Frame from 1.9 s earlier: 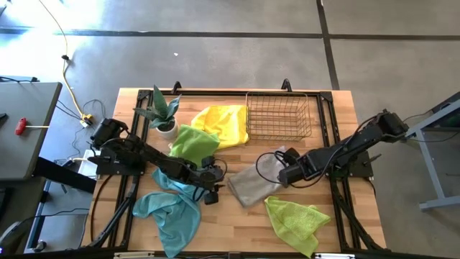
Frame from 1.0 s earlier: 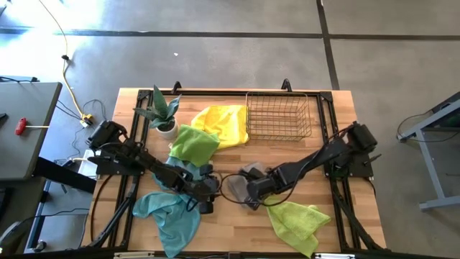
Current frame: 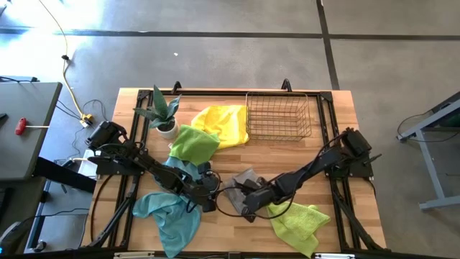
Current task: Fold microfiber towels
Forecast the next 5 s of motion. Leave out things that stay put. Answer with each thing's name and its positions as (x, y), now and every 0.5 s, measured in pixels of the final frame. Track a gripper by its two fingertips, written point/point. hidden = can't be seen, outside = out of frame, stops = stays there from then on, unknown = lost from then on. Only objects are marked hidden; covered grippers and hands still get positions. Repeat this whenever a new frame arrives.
gray microfiber towel: (241, 191) (239, 192) (240, 193) (240, 193) (240, 192) (240, 191) (240, 190) (250, 175) (260, 159) (269, 145) (276, 137)
robot's left gripper: (222, 183)/(223, 191) (222, 183)/(223, 190) (219, 182)/(220, 189) (217, 189)/(217, 196) (214, 197)/(214, 205) (215, 198)/(215, 205) (216, 198)/(215, 206) (214, 203)/(214, 210) (213, 205)/(213, 213) (216, 198)/(216, 206) (223, 176)/(224, 183)
robot's right gripper: (244, 203)/(244, 203) (240, 206)/(240, 204) (241, 218)/(241, 212) (245, 215)/(243, 208) (240, 217)/(238, 207) (239, 216)/(237, 206) (236, 205)/(235, 198) (234, 202)/(234, 201) (241, 178)/(241, 178) (269, 128)/(269, 128) (289, 93)/(289, 93)

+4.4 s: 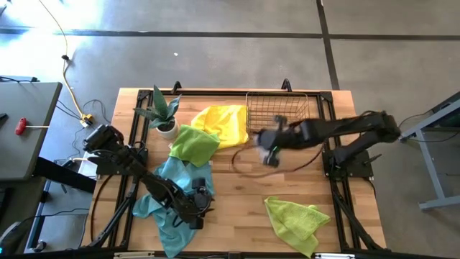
gray microfiber towel: (267, 147) (275, 139) (282, 131) (290, 123) (285, 124) (283, 116) (281, 113) (279, 114) (278, 118) (277, 121) (276, 124)
robot's left gripper: (215, 201)/(215, 209) (223, 180)/(223, 187) (225, 170)/(226, 177) (225, 169)/(226, 175) (225, 168)/(226, 175) (225, 167)/(226, 174) (226, 165)/(226, 172) (226, 165)/(226, 172) (226, 161)/(227, 167) stops
robot's right gripper: (263, 140)/(263, 140) (288, 95)/(288, 95) (291, 97)/(291, 97) (286, 108)/(286, 108) (277, 114)/(277, 114) (281, 104)/(281, 104) (277, 102)/(277, 102) (275, 101)/(275, 101) (272, 119)/(272, 118) (270, 124)/(271, 119) (271, 119)/(272, 114)

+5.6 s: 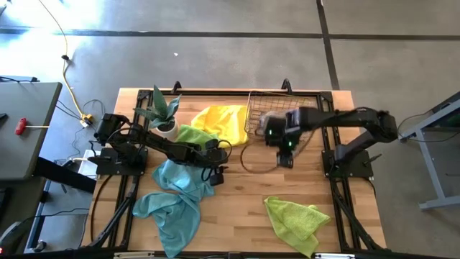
lime green microfiber towel: (296, 224) (296, 224) (296, 224) (296, 223) (294, 218) (293, 217) stops
robot's left gripper: (227, 161)/(228, 168) (233, 172)/(233, 179) (234, 185)/(234, 193) (235, 189)/(235, 197) stops
robot's right gripper: (280, 162)/(280, 156) (296, 199)/(299, 193) (293, 225)/(296, 219) (295, 245)/(298, 239) (302, 233)/(305, 226) (305, 223)/(308, 216) (303, 217)/(305, 210) (304, 223)/(307, 216) (303, 222)/(306, 215) (305, 218)/(307, 211) (304, 208)/(304, 207)

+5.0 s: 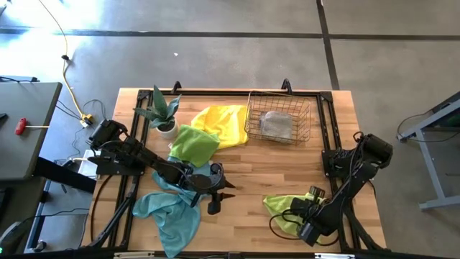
lime green microfiber towel: (293, 215) (295, 216) (293, 217) (290, 218) (287, 215) (283, 210) (279, 206) (275, 203) (267, 198) (254, 183) (247, 155)
robot's left gripper: (235, 189)/(235, 196) (237, 189)/(236, 197) (246, 191)/(244, 200) (268, 207)/(265, 215) (272, 211)/(271, 219) (267, 212)/(266, 219) (263, 221)/(261, 226) (260, 227)/(259, 229) (246, 229)/(246, 229) (231, 179)/(231, 179) (229, 137)/(229, 137)
robot's right gripper: (304, 208)/(304, 207) (308, 211)/(308, 211) (303, 215)/(303, 215) (297, 212)/(297, 212) (294, 202)/(294, 202) (292, 192)/(292, 192) (283, 192)/(283, 192) (283, 192)/(283, 192) (286, 188)/(286, 188) (278, 171)/(278, 171) (274, 144)/(274, 144)

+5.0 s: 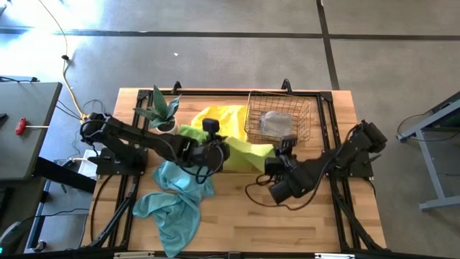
lime green microfiber towel: (247, 155) (252, 135) (252, 179) (251, 183) (250, 186) stops
robot's left gripper: (229, 137)/(229, 137) (230, 119)/(230, 119) (234, 196)/(234, 196) (233, 224)/(233, 224) (225, 201)/(225, 201) (221, 193)/(221, 193) (219, 190)/(219, 190) (217, 185)/(217, 188) (209, 176)/(210, 181) (227, 188)/(227, 194) (229, 190)/(229, 195)
robot's right gripper: (274, 144)/(274, 144) (282, 125)/(282, 125) (276, 190)/(276, 190) (277, 211)/(277, 211) (274, 185)/(274, 185) (270, 173)/(270, 173) (269, 168)/(269, 168) (269, 169)/(267, 163) (272, 180)/(271, 173) (273, 184)/(272, 177) (275, 177)/(274, 171)

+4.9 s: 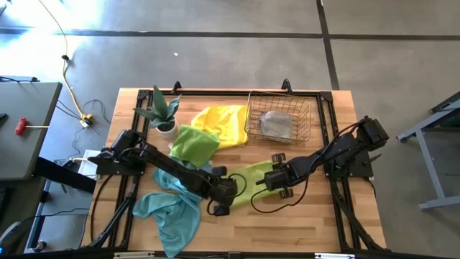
robot's left gripper: (230, 190)/(231, 196) (223, 190)/(224, 196) (222, 191)/(223, 197) stops
robot's right gripper: (276, 179)/(275, 172) (274, 173)/(273, 167) (271, 169)/(270, 164) (273, 181)/(272, 176) (262, 185)/(261, 180) (269, 186)/(268, 181) (276, 166)/(275, 162) (277, 175)/(278, 170) (271, 179)/(273, 174) (273, 170)/(279, 163) (269, 171)/(275, 167)

